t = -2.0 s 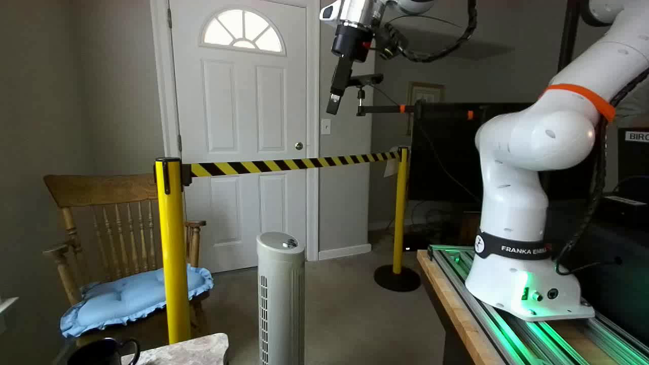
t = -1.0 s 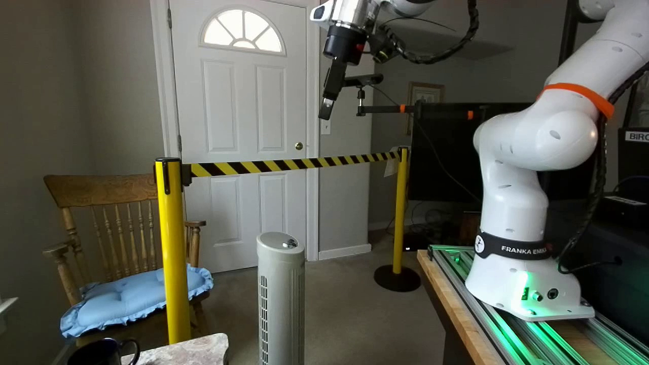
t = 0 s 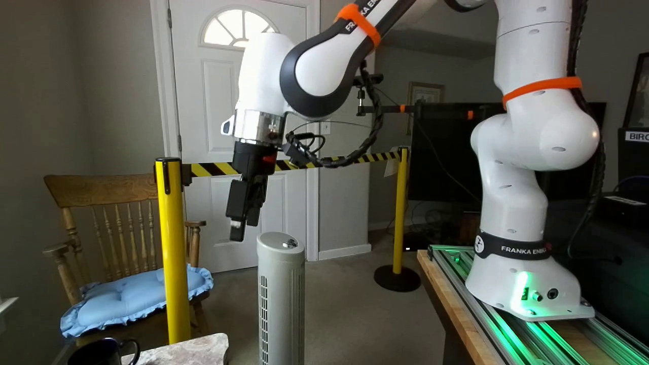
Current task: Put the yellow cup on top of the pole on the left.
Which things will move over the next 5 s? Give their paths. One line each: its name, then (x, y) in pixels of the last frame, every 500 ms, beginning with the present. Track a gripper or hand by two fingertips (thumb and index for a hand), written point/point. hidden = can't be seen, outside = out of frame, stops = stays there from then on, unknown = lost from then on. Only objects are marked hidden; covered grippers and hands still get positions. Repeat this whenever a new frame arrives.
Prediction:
gripper: (252, 225)/(238, 239) (239, 258)/(222, 276) (236, 262)/(218, 281) (220, 288)/(201, 313) (200, 322)/(178, 353) (190, 349)/outside (190, 364)/outside outside outside outside outside

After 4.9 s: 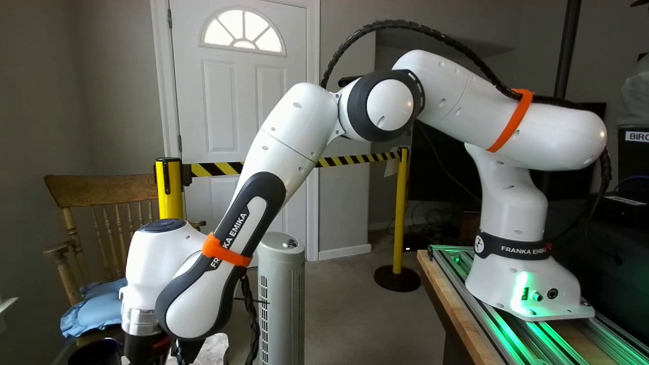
black measuring cup: hidden hidden (125, 356) (131, 326) (143, 259) (156, 205) (168, 159) (175, 149) (182, 144) (182, 140) (174, 147)
human hand: outside outside outside outside (631, 76)/(612, 83) (613, 73)/(596, 81) (589, 69)/(573, 77) (602, 82)/(586, 91) (621, 97)/(605, 108) (631, 116)/(614, 124) (629, 118)/(614, 127)
gripper: outside outside (161, 352)/(154, 362) (165, 324)/(158, 332) (174, 259)/(166, 263) (180, 196)/(172, 197) (188, 159)/(179, 159) (202, 145)/(194, 144) (201, 145)/(194, 144) (197, 143)/(190, 142) (189, 151)/(181, 150)

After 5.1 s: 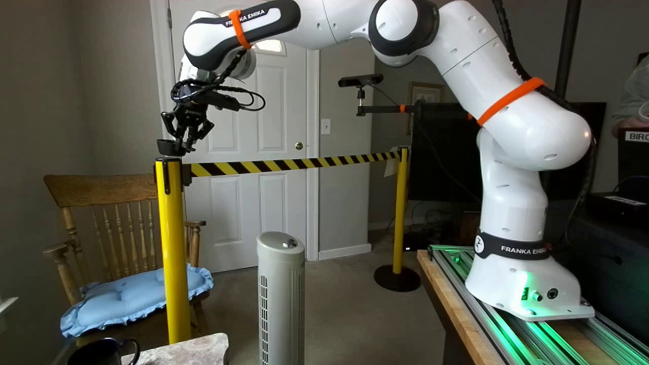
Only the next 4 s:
gripper: (188, 151)/(180, 151) (183, 151)/(175, 150) (182, 152)/(174, 152) (181, 153)/(173, 153) (187, 150)/(165, 149) (189, 128)/(157, 124) (202, 112)/(172, 109) (210, 124)/(190, 124) (223, 135)/(218, 136)

